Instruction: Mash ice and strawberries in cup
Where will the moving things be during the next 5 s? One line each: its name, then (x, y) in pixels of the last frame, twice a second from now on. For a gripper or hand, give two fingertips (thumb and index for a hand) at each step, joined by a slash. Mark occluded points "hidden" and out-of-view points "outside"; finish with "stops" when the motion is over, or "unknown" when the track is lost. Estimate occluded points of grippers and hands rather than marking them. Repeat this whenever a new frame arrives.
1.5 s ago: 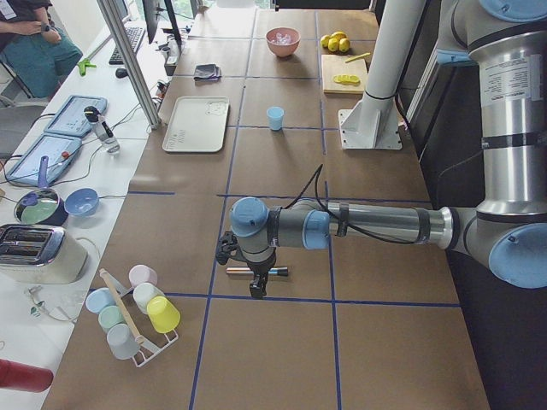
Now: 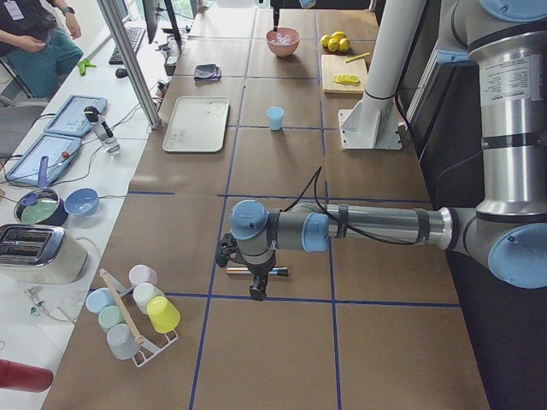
clear ice cube: (279, 38) (279, 38) (279, 38) (277, 36) (274, 34) (272, 31) (267, 40) (262, 56) (267, 74) (272, 92) (276, 106)
hand on the left: (42, 42)/(45, 46) (46, 44)/(49, 49) (50, 46)/(53, 52) (39, 58)/(42, 64) (24, 73)/(27, 78) (9, 88)/(12, 93) (4, 96)/(7, 101) (3, 101)/(7, 106) stops
hand on the right: (72, 33)/(75, 38) (76, 26)/(79, 32) (79, 19)/(83, 25) outside outside outside outside outside outside outside outside
robot's right gripper: (279, 35)/(279, 27) (281, 40)/(281, 32) (282, 42)/(282, 34) (282, 41)/(282, 36) (283, 40)/(283, 37) (279, 35)/(278, 32) (268, 41)/(267, 38) (266, 61)/(264, 58) (270, 87)/(270, 84) (279, 106)/(278, 101) (279, 108)/(279, 104)

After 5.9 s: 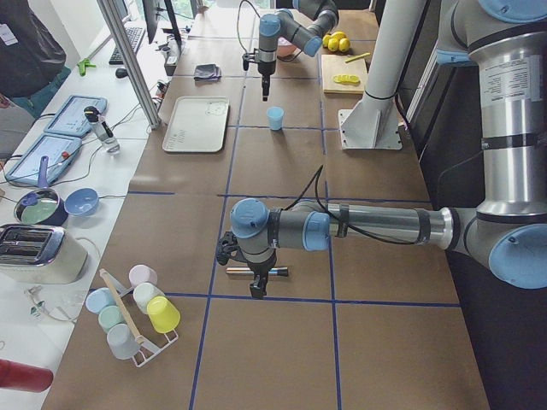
clear ice cube: hidden hidden (285, 40) (285, 40) (285, 40) (285, 40) (285, 40) (285, 40) (280, 39) (270, 37) (260, 36)
hand on the left: (5, 101)/(9, 106) (21, 99)/(24, 105) (36, 97)/(39, 103) (27, 99)/(30, 106) (19, 102)/(22, 108) (14, 103)/(18, 109) (15, 103)/(18, 109) (15, 103)/(18, 109) (17, 103)/(20, 109) (23, 102)/(26, 108) (28, 101)/(31, 108)
robot's right gripper: (269, 103)/(269, 91) (261, 69)/(258, 59) (267, 43)/(261, 35) (279, 35)/(272, 29) (284, 40)/(277, 34) (288, 44)/(281, 39) (291, 45)/(285, 41) (291, 46)/(287, 43) (289, 45)/(287, 43) (281, 38)/(279, 36) (264, 36)/(263, 35)

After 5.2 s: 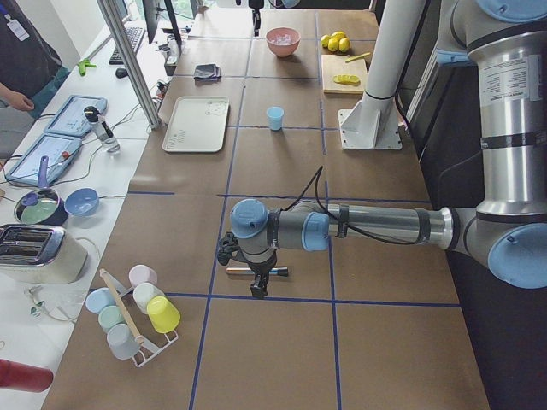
clear ice cube: (256, 35) (261, 58) (266, 77) (271, 94) (276, 110) hidden hidden hidden hidden hidden hidden
robot's right gripper: (261, 40)/(260, 38) (263, 61)/(263, 59) (272, 89)/(273, 86) (277, 108)/(278, 105) (280, 112)/(280, 107) (276, 111)/(277, 98) (264, 85)/(262, 74) (268, 54)/(263, 45) (282, 37)/(276, 30) (290, 38)/(283, 32) (290, 40)/(285, 34)

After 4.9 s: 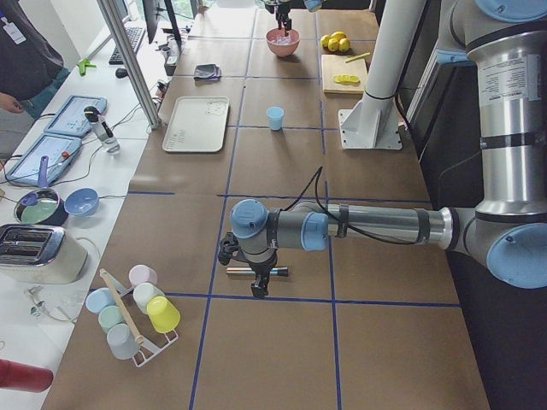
clear ice cube: (288, 38) (288, 38) (288, 38) (285, 38) (272, 36) (259, 34) (263, 65) (267, 91) (271, 100) (274, 109) hidden
hand on the left: (20, 103)/(23, 110) (24, 102)/(28, 109) (29, 101)/(32, 108) (32, 100)/(36, 107) (32, 99)/(36, 106) (32, 98)/(36, 105) (23, 101)/(27, 108) (19, 102)/(23, 109) (26, 100)/(30, 107) stops
robot's right gripper: (290, 39)/(284, 33) (293, 41)/(287, 36) (294, 42)/(289, 38) (293, 42)/(290, 40) (284, 35)/(281, 33) (263, 38)/(261, 36) (263, 69)/(262, 66) (272, 100)/(272, 96) (276, 110)/(277, 106) (279, 113)/(279, 104) (268, 102)/(269, 90)

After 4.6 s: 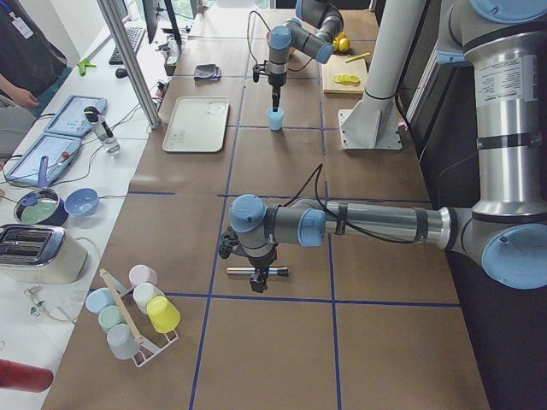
red strawberry: hidden hidden hidden (266, 232) (266, 232) (266, 232) (266, 232) (266, 232) (266, 232) (266, 232) (266, 212)
hand on the left: (34, 98)/(38, 105) (28, 99)/(31, 106) (24, 100)/(27, 107) (21, 101)/(24, 108) (24, 96)/(26, 103) (29, 90)/(29, 98) (28, 80)/(28, 87) (26, 68)/(25, 73) (23, 71)/(24, 76) (20, 74)/(23, 79) (27, 70)/(31, 76)
hand on the right: outside outside outside (64, 48)/(69, 53) (76, 47)/(84, 50) (89, 47)/(99, 46) (91, 44)/(101, 43) (89, 40)/(96, 39) (74, 39)/(82, 39) (60, 37)/(68, 39) (61, 35)/(68, 38)
robot's left gripper: (264, 287)/(274, 260) (262, 284)/(272, 257) (245, 269)/(257, 244) (230, 256)/(244, 231) (228, 251)/(242, 227) (233, 240)/(243, 216) (251, 235)/(258, 214) (262, 236)/(268, 216) (265, 242)/(270, 223) (265, 242)/(269, 226) (264, 228)/(266, 221)
robot's right gripper: (279, 113)/(279, 102) (263, 94)/(263, 83) (245, 54)/(243, 45) (252, 20)/(248, 12) (274, 5)/outside (280, 3)/outside stops

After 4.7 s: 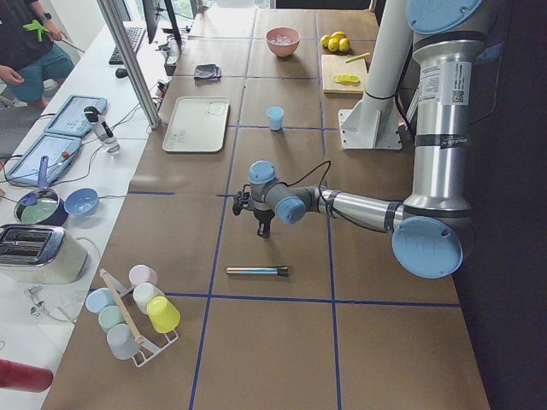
red strawberry: (266, 232) (265, 191) (265, 149) (269, 118) (273, 106) hidden hidden hidden hidden hidden hidden
hand on the left: (19, 75)/(23, 81) (34, 64)/(39, 70) (50, 53)/(54, 59) (53, 51)/(56, 57) (47, 55)/(49, 62) (49, 55)/(51, 62) (51, 55)/(53, 62) (59, 54)/(61, 61) (68, 53)/(70, 60) (70, 55)/(72, 62) (58, 61)/(60, 68)
hand on the right: (53, 37)/(61, 39) (69, 34)/(75, 37) (85, 31)/(90, 35) (93, 28)/(97, 32) (93, 24)/(97, 28) (94, 18)/(99, 21) (95, 11)/(101, 15) outside outside outside (68, 9)/(75, 9)
robot's left gripper: (265, 238)/(268, 228) (259, 207)/(261, 201) (254, 154)/(255, 148) (271, 116)/(270, 112) (274, 106)/(273, 102) (275, 103)/(274, 99) (276, 105)/(274, 95) (272, 118)/(272, 105) (252, 161)/(256, 145) (232, 222)/(241, 202) (228, 275)/(238, 251)

